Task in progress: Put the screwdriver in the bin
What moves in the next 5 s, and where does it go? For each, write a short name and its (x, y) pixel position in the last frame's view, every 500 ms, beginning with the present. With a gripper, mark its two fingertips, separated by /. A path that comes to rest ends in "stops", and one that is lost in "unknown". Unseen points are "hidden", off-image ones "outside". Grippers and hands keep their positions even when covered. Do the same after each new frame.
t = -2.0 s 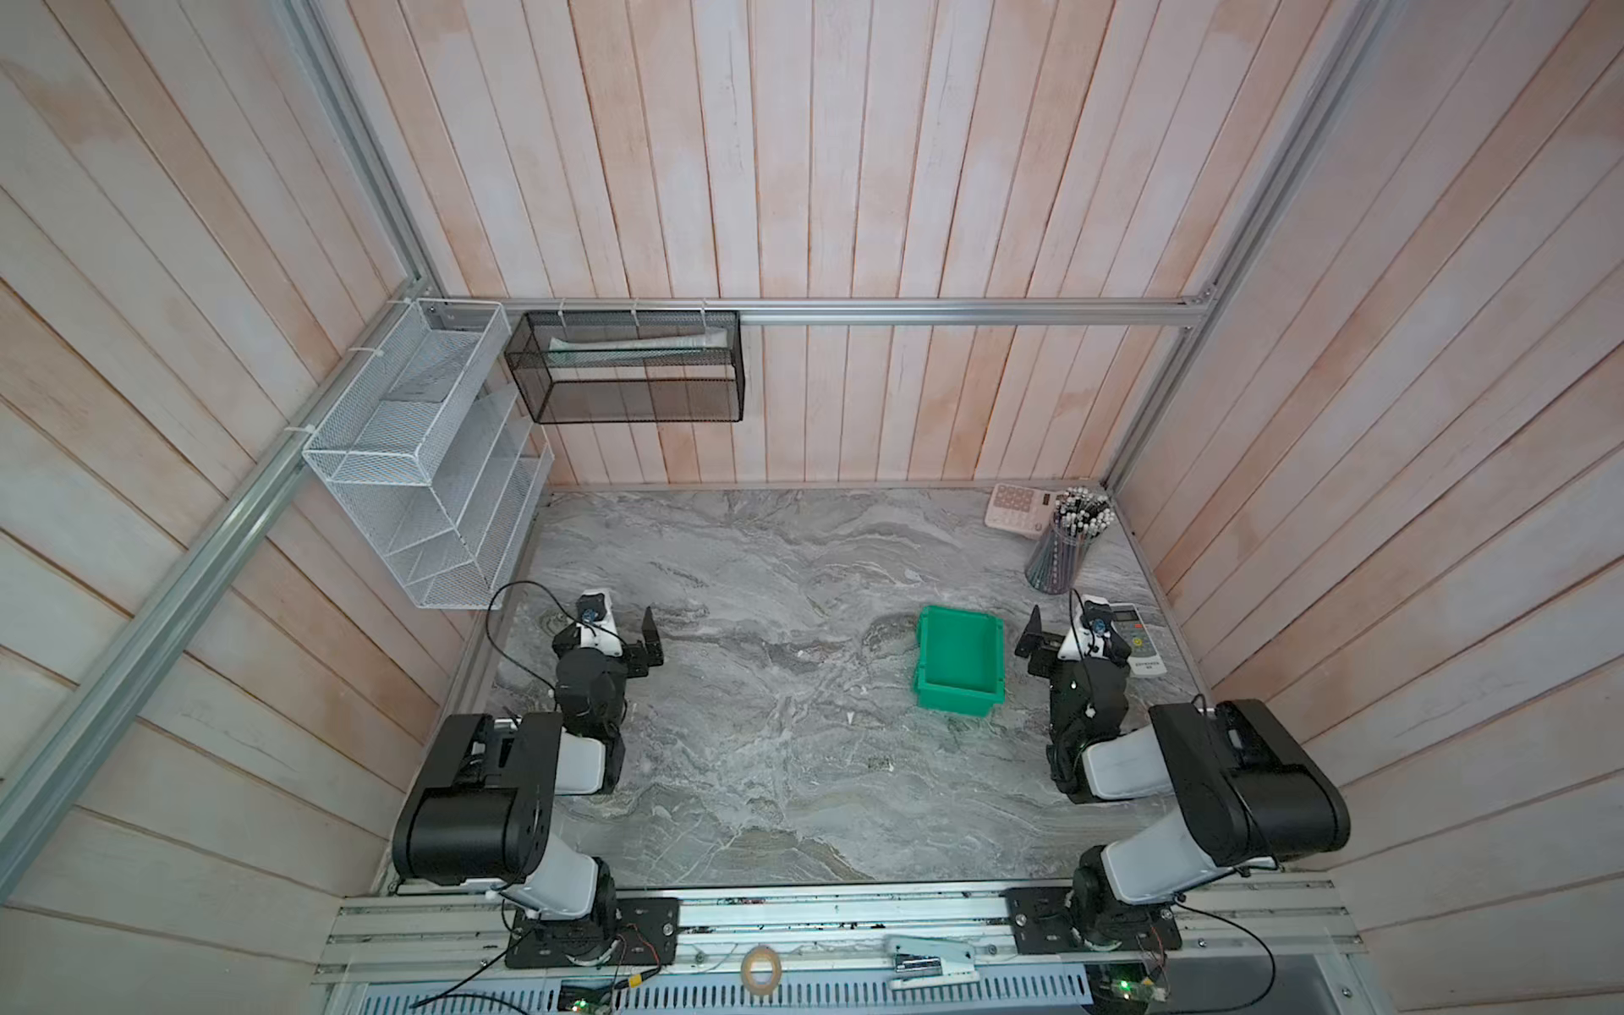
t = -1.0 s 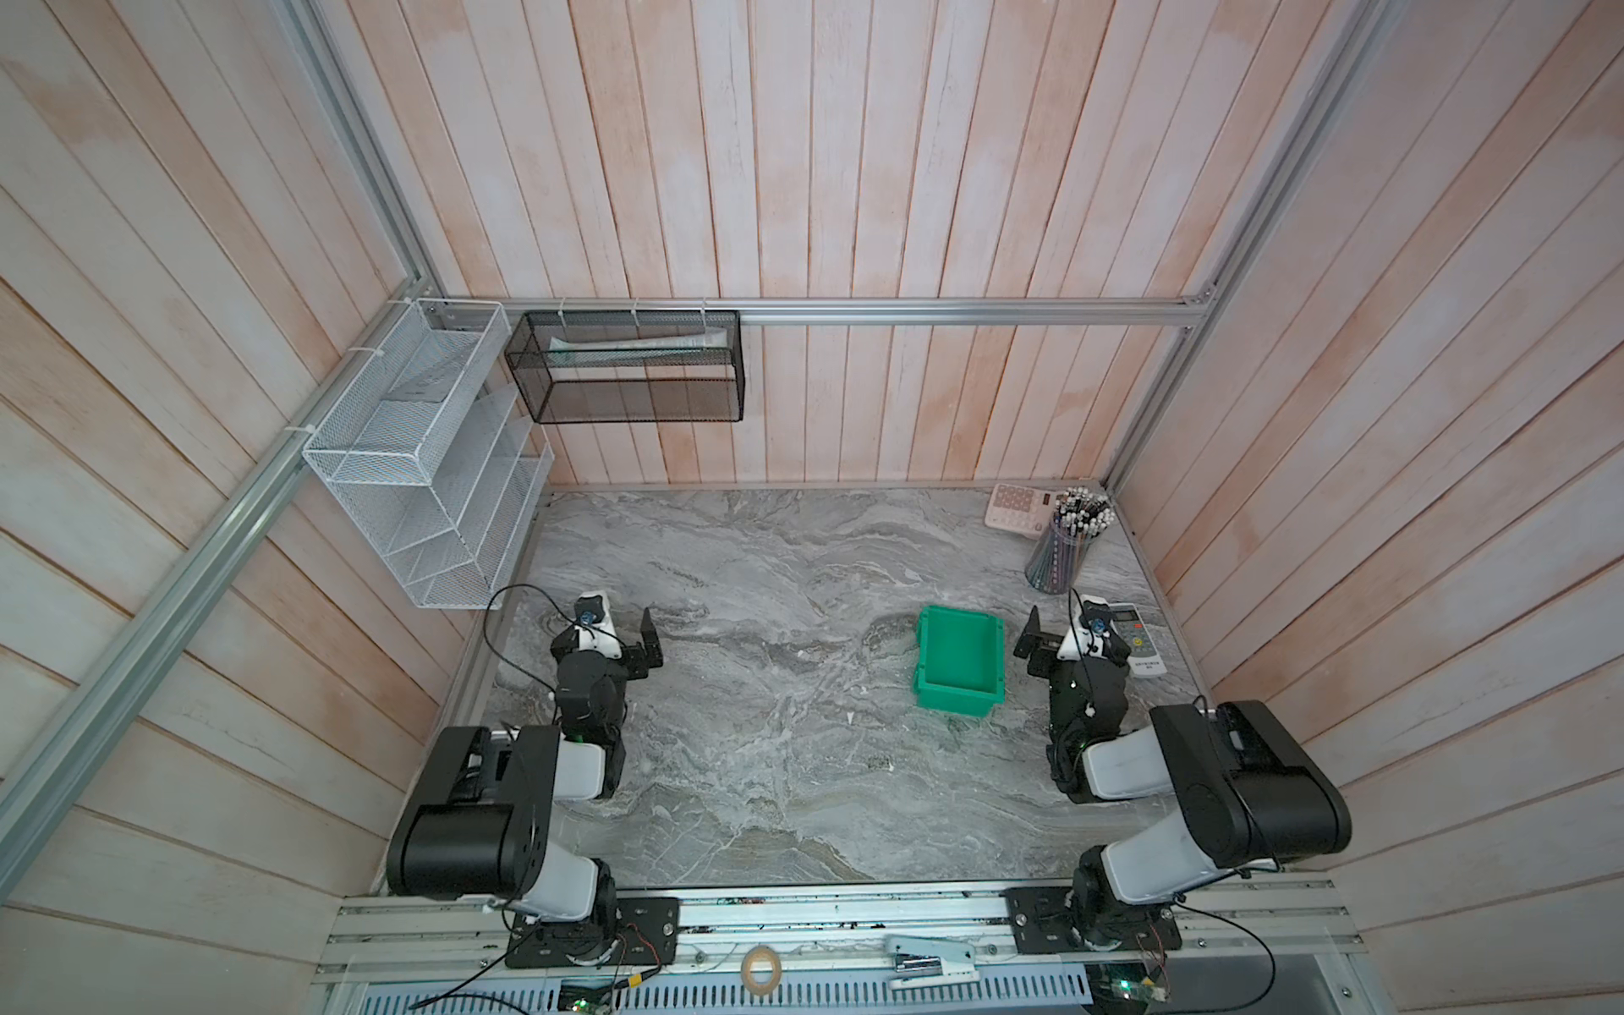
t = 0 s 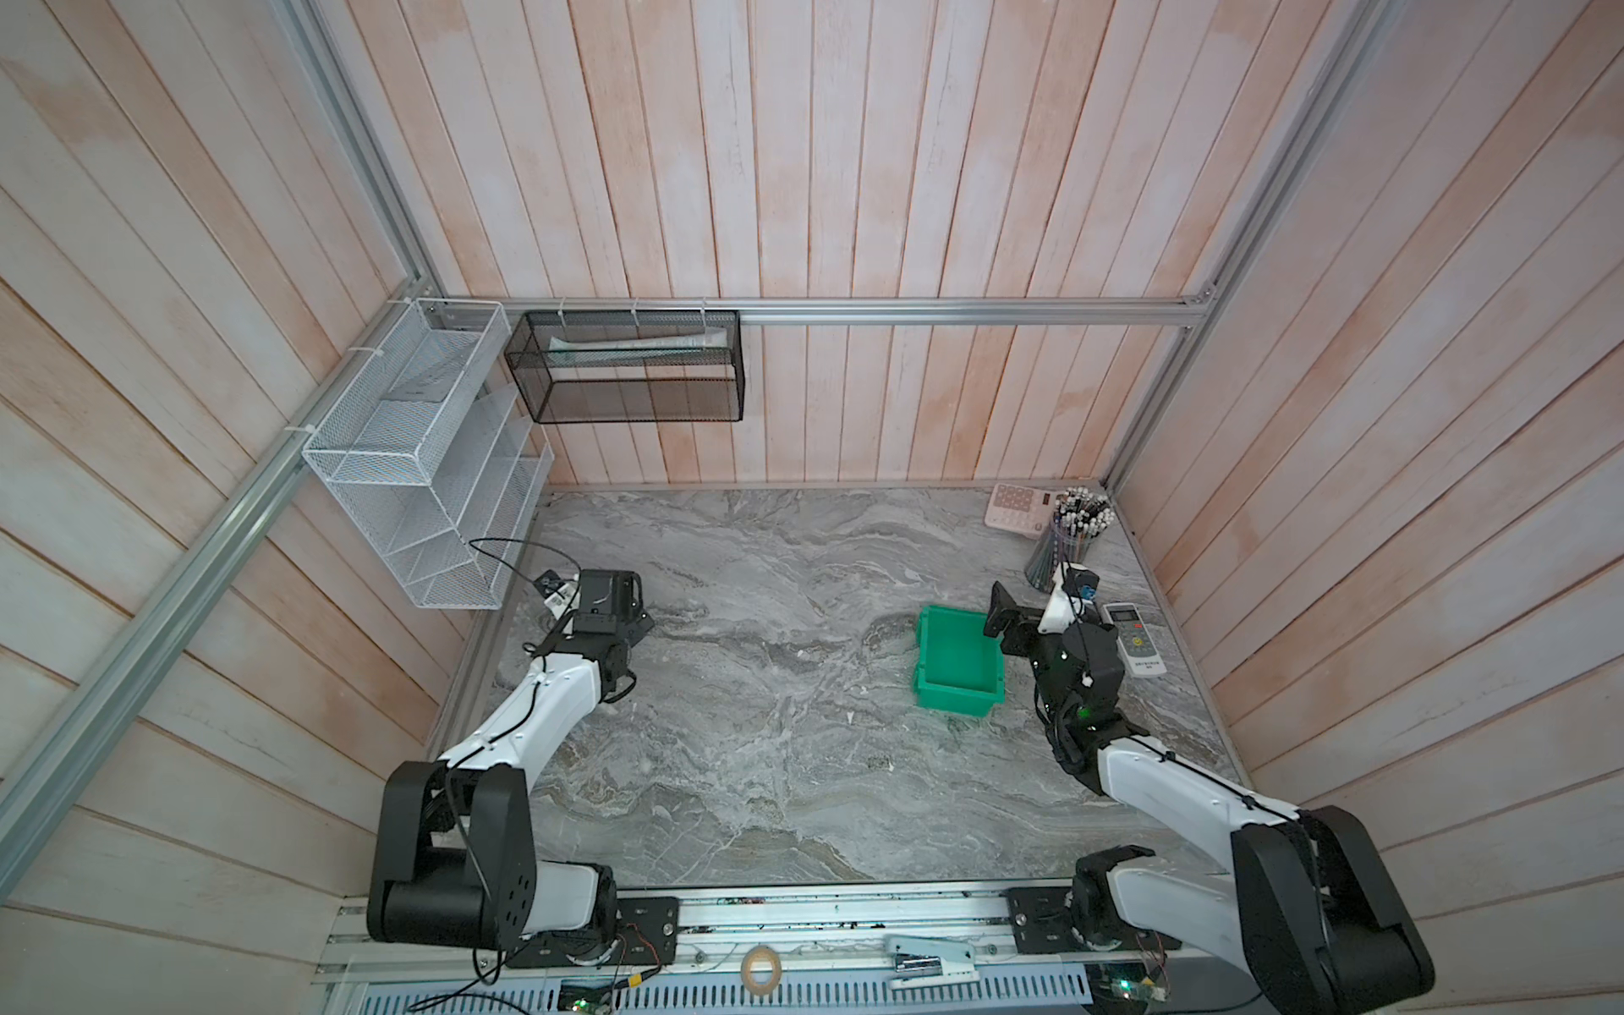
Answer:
black and yellow screwdriver: hidden (606, 645) (606, 645) (606, 645) (611, 640) (631, 637) (724, 598) (753, 597) stops
robot's left gripper: (573, 656)/(624, 613) (568, 635)/(605, 599) (574, 630)/(607, 603) (575, 635)/(597, 617) (583, 625)/(595, 616) (606, 621)/(617, 612) (717, 563)/(726, 554) (751, 553)/(759, 545) stops
robot's right gripper: (997, 585)/(1058, 594) (974, 587)/(1035, 589) (972, 587)/(1034, 589) (965, 589)/(1026, 587) (912, 617)/(963, 589) (892, 625)/(940, 593) (841, 591)/(887, 573) (766, 595)/(802, 587) (758, 591)/(786, 587) (755, 590)/(775, 587) (752, 588)/(767, 586)

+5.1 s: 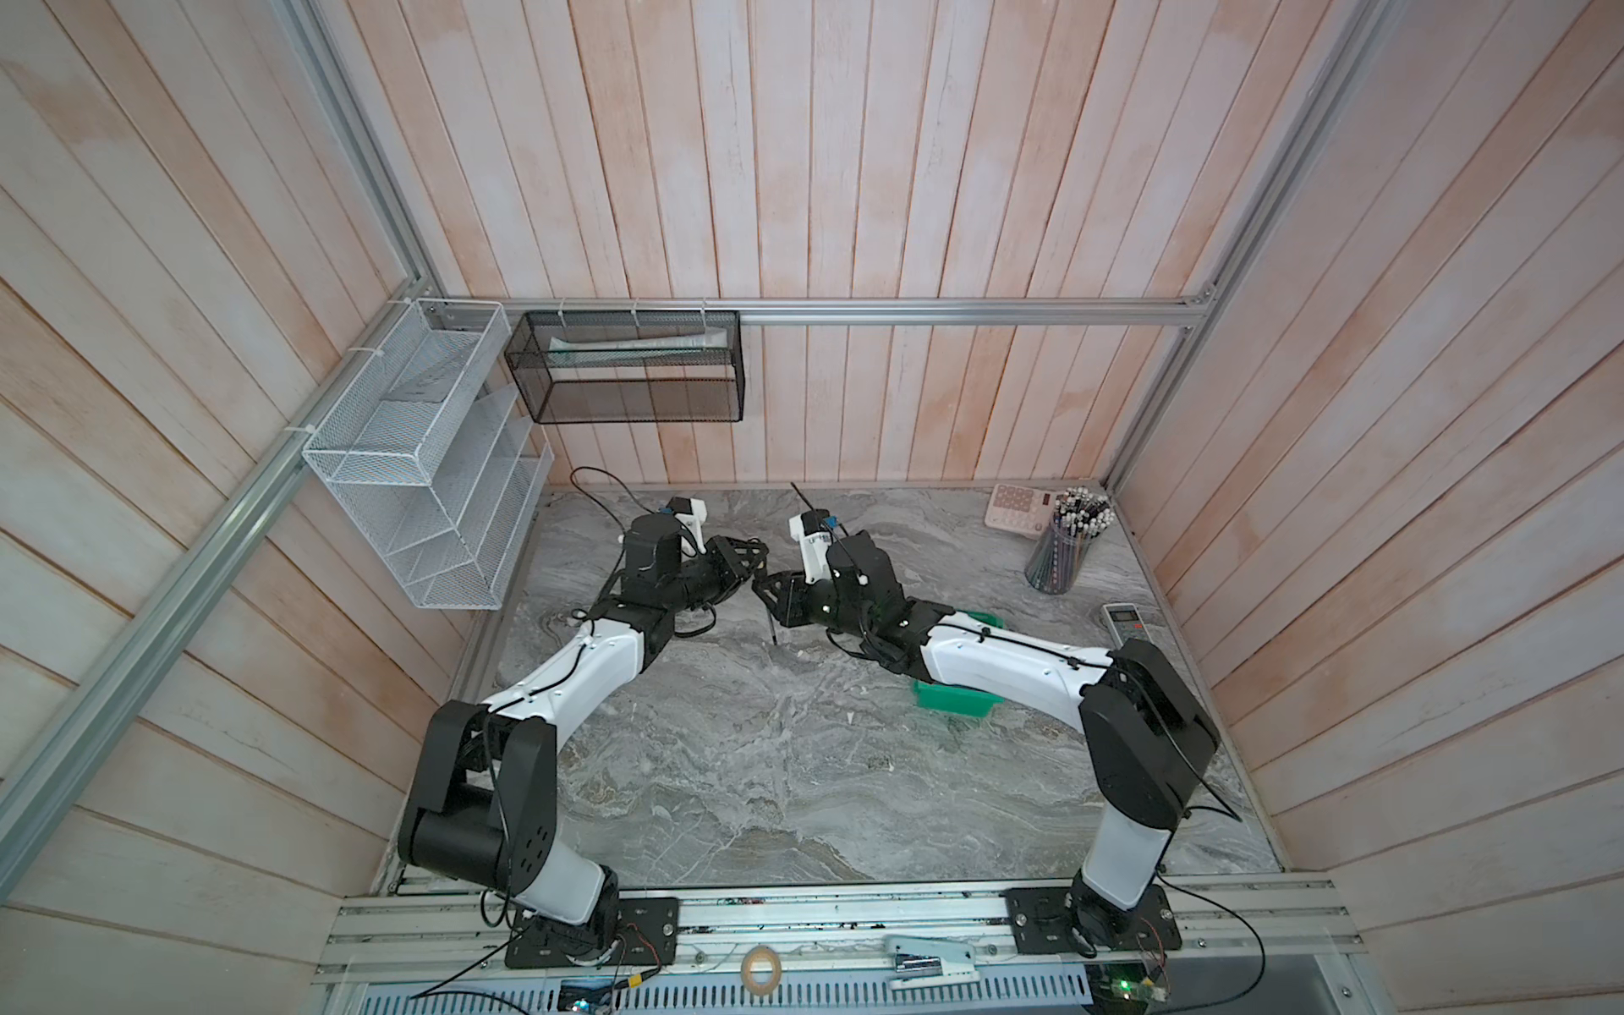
black and yellow screwdriver: (764, 599) (764, 599) (780, 604) (888, 595) (955, 604) (962, 634) (934, 634) (903, 625) (887, 618) stops
green plastic bin: (959, 660) (959, 660) (959, 660) (959, 660) (959, 660) (959, 660) (944, 654) (917, 641) (901, 627) stops
robot's left gripper: (759, 557)/(767, 549) (759, 556)/(767, 549) (744, 560)/(776, 531) (733, 534)/(767, 512) (825, 610)/(874, 618) (818, 637)/(867, 639) (820, 638)/(868, 640) (791, 639)/(838, 635) (778, 636)/(825, 630) (766, 631)/(813, 622) (721, 594)/(779, 589)
robot's right gripper: (752, 585)/(765, 584) (752, 584)/(763, 583) (758, 587)/(766, 586) (878, 584)/(888, 584) (972, 617)/(982, 617) (959, 641)/(969, 641) (936, 649)/(946, 646) (894, 626)/(903, 623) (881, 615)/(889, 611) (879, 616)/(895, 608) (961, 541)/(1024, 542)

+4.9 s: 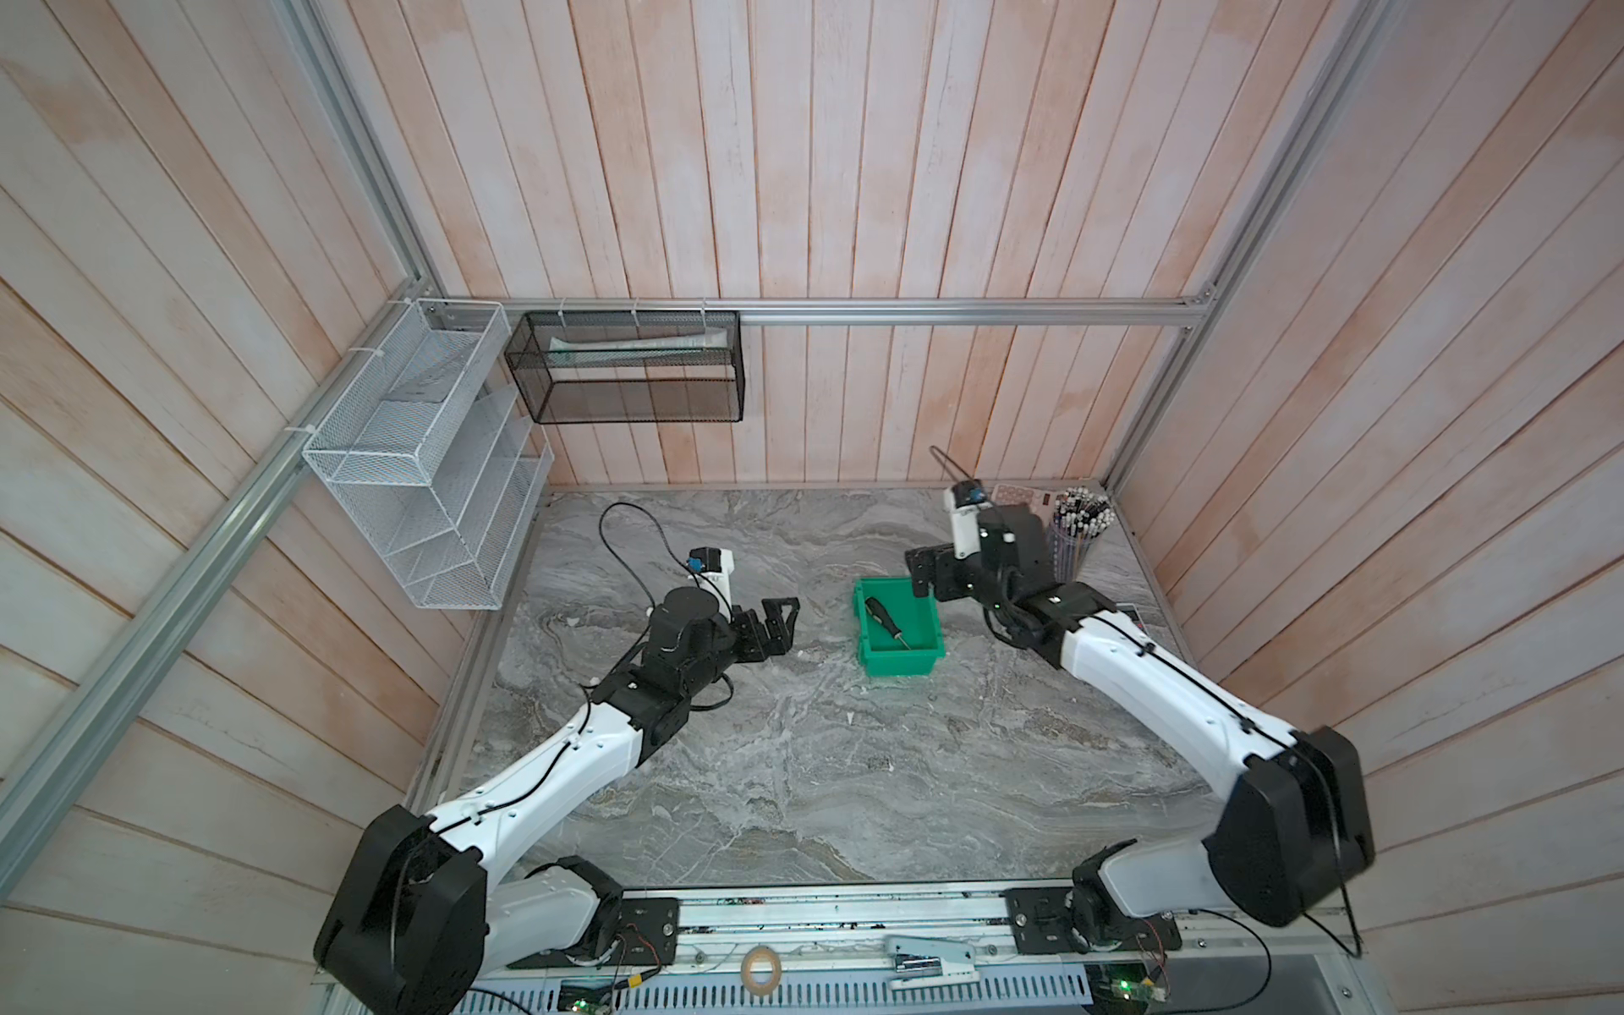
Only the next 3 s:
robot's left gripper: (743, 609)/(797, 603) (594, 611)/(660, 590) (530, 672)/(590, 636) (550, 633)/(613, 608) (574, 615)/(638, 604) stops
robot's right gripper: (908, 556)/(968, 545) (1051, 619)/(1117, 644) (1058, 637)/(1124, 663) (1036, 624)/(1104, 641) (1049, 618)/(1117, 639) (1044, 608)/(1108, 624) (1042, 610)/(1107, 624)

